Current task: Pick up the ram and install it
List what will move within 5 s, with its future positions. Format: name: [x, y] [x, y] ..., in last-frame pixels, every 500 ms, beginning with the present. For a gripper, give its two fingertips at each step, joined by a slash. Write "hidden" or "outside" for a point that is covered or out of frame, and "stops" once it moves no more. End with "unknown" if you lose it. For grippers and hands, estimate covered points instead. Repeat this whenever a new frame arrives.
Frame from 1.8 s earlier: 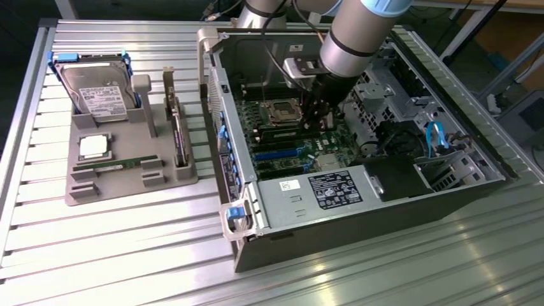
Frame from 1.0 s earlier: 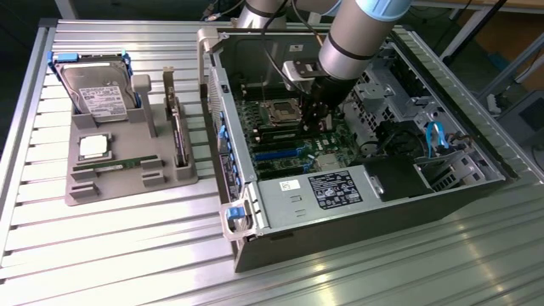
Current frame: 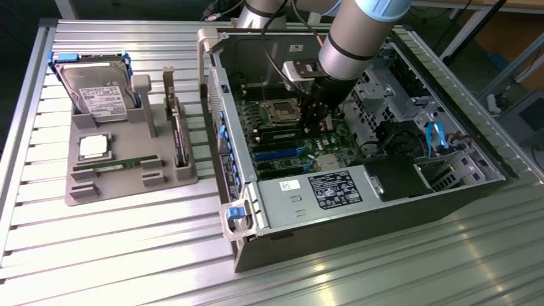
gripper: [287, 135]/[289, 140] [287, 133]/[289, 140] [289, 128]/[292, 134] [293, 119]/[295, 125] [296, 112]/[298, 119] [297, 108]/[300, 114] [299, 103]/[302, 110] stops

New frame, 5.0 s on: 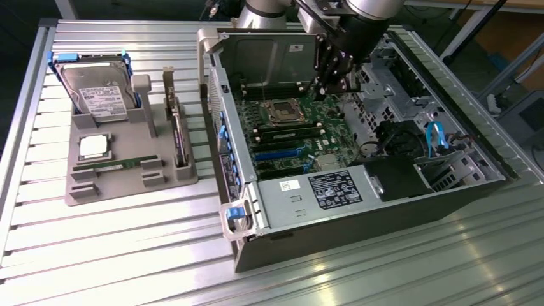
gripper: [300, 103]/[301, 106] [301, 105]/[301, 105] [301, 104]/[301, 105] [305, 104]/[305, 104] [315, 103]/[315, 104] [321, 103]/[321, 103] [321, 103]/[321, 103] [320, 107]/[320, 107] [317, 113]/[317, 113] [315, 117]/[315, 117] [312, 123]/[312, 124]

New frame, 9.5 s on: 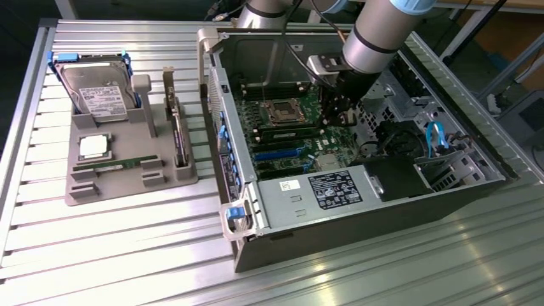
gripper: [307, 132]/[307, 132] [307, 132]/[307, 132] [307, 131]/[307, 132] [308, 129]/[308, 129] [310, 125]/[310, 125] [310, 124]/[310, 124] [304, 125]/[304, 125] [295, 126]/[295, 126] [289, 126]/[289, 126] [281, 127]/[281, 127] [272, 128]/[272, 128]

